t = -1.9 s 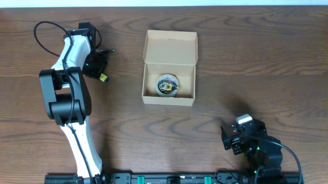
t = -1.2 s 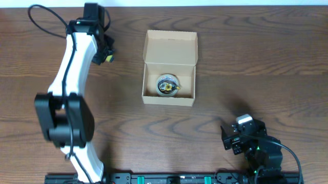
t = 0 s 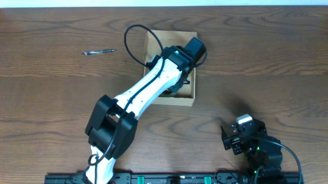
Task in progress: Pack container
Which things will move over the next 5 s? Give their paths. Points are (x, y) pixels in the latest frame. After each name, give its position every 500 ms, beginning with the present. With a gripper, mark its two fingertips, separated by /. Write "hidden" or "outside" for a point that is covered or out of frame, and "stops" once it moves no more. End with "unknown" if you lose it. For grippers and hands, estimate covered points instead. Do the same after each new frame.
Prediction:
robot's left gripper: (172, 82)/(175, 78) (174, 87)/(175, 82) (174, 91)/(177, 79) (171, 86)/(174, 73) (114, 73)/(112, 51) (86, 62)/(85, 41) (94, 63)/(93, 45) (98, 63)/(98, 48) (96, 62)/(96, 51) (99, 59)/(99, 56) (99, 57)/(99, 57)

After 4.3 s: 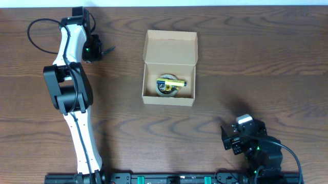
dark pen: (100, 54) (102, 56) (118, 58) (144, 60) (161, 65) (166, 75) (171, 84) hidden hidden hidden hidden
robot's left gripper: (98, 60)/(98, 54) (100, 58)/(100, 57) (94, 42)/(94, 41) (137, 45)/(138, 44) (162, 62)/(162, 62) (167, 72)/(167, 72) (168, 80)/(168, 80) (165, 85)/(168, 79) (153, 87)/(164, 66) (130, 87)/(141, 63) (79, 95)/(94, 68)

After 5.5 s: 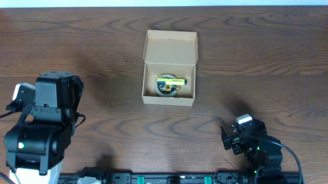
cardboard box with hinged lid: (170, 68) (170, 68) (170, 68) (170, 68) (170, 68) (170, 68) (170, 68) (171, 66) (171, 69) (167, 80) (166, 88)
clear tape roll: (167, 85) (167, 85) (167, 85) (167, 85) (167, 85) (167, 85) (167, 85) (167, 86) (168, 89) (166, 93) hidden
black and yellow correction tape: (169, 87) (169, 87) (169, 87) (169, 87) (169, 87) (169, 87) (169, 87) (169, 88) (169, 91) (168, 94) hidden
robot's left gripper: (57, 110)/(68, 80) (58, 96)/(81, 73) (81, 81)/(108, 71) (90, 64)/(106, 58) (112, 49)/(112, 48) (128, 46)/(129, 46) (144, 49)/(145, 49) (150, 47)/(150, 46) (150, 54)/(151, 54) (148, 61)/(148, 61) (140, 72)/(140, 72)
robot's right gripper: (222, 127)/(247, 117) (223, 121)/(249, 113) (219, 87)/(245, 79) (210, 60)/(220, 59) (224, 61)/(224, 61) (212, 57)/(212, 57) (195, 55)/(195, 55) (193, 48)/(193, 48) (193, 48)/(193, 48) (185, 54)/(185, 54) (184, 60)/(184, 60)

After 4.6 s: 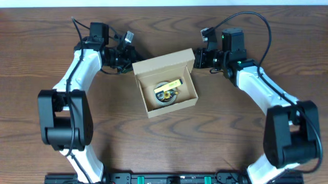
cardboard box with hinged lid: (166, 83) (166, 89) (166, 93) (165, 92) (160, 86) (161, 81) stops
robot's left gripper: (147, 63)/(147, 63) (139, 73)/(139, 73) (120, 69)/(120, 69) (99, 73)/(100, 73) (99, 74)/(100, 74) (93, 75)/(105, 72) (85, 78)/(113, 72) (61, 108)/(94, 103) (91, 127)/(119, 132) (94, 123)/(119, 125) (83, 126)/(112, 129)
robot's right gripper: (186, 55)/(186, 55) (182, 63)/(182, 63) (164, 93)/(164, 93) (164, 99)/(164, 99) (156, 91)/(156, 91) (158, 84)/(158, 84) (152, 80)/(177, 71) (192, 106)/(218, 87) (221, 135)/(248, 117) (222, 145)/(248, 128) (222, 146)/(248, 129)

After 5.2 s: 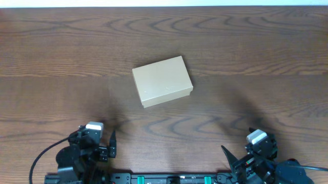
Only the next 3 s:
robot's right gripper: (222, 146)/(248, 129) (222, 146)/(248, 129) (222, 146)/(248, 129) (223, 145)/(249, 128) (229, 127)/(258, 120) (230, 128)/(257, 125) (233, 127)/(260, 125)

